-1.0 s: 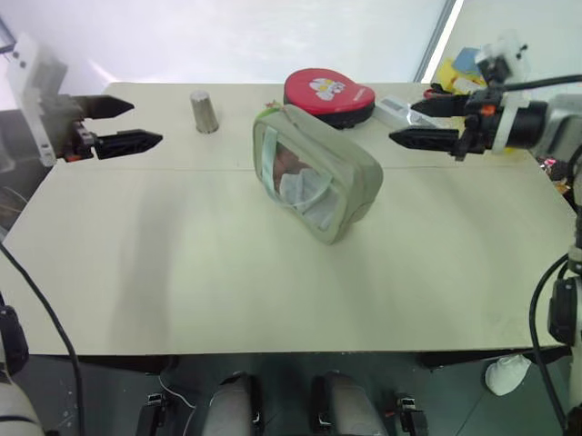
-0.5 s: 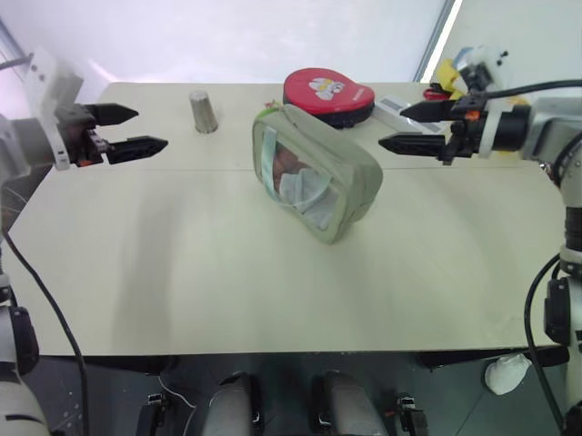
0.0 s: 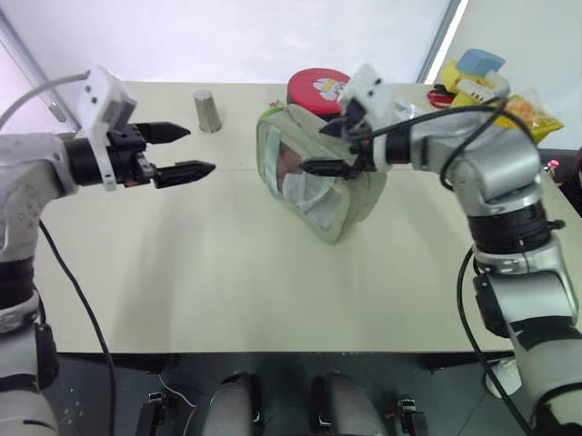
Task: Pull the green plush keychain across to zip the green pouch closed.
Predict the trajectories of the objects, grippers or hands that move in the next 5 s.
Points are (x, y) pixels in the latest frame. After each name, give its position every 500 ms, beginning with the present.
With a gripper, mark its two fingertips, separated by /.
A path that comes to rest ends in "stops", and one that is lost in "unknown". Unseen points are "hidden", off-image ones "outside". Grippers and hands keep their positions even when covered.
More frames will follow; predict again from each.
green pouch with clear window: (316, 173) (310, 174) (290, 182) (287, 187) (285, 187) (286, 188) (285, 187) (282, 186) (279, 185) stops
green plush keychain: (268, 113) (257, 121) (219, 152) (213, 162) (212, 163) (213, 163) (214, 161) (235, 151) (257, 142) stops
left gripper: (191, 133)/(216, 166) (191, 136)/(219, 168) (176, 125)/(206, 158) (175, 127)/(205, 159) (163, 138)/(193, 164) (174, 134)/(204, 156) (206, 151)/(216, 168) (224, 135)/(235, 154) (241, 119)/(253, 139) (220, 126)/(238, 154) (206, 157)/(217, 172)
right gripper: (318, 131)/(298, 166) (319, 153)/(306, 169) (315, 162)/(311, 179) (316, 155)/(317, 189) (344, 161)/(337, 189) (342, 173)/(336, 182) (340, 172)/(335, 181) (337, 169)/(331, 178) (334, 167)/(327, 176) (332, 164)/(326, 173) (331, 161)/(325, 170)

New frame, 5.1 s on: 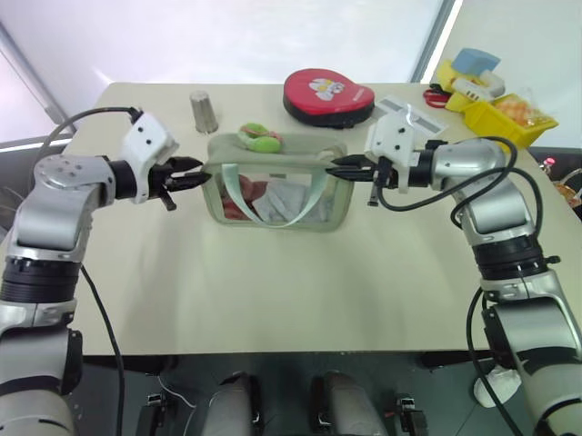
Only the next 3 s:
green pouch with clear window: (278, 182) (281, 183) (285, 184) (289, 184) stops
green plush keychain: (260, 139) (264, 140) (267, 142) (282, 139) (350, 125) (402, 159) (378, 189)
left gripper: (203, 163)/(213, 175) (209, 171)/(214, 176) (211, 175)/(217, 180) (214, 177)/(220, 182) stops
right gripper: (331, 161)/(325, 170) (312, 155)/(306, 167) (288, 149)/(282, 162) (282, 138)/(277, 151) (347, 121)/(344, 125) (401, 155)/(398, 161) (374, 185)/(370, 190)

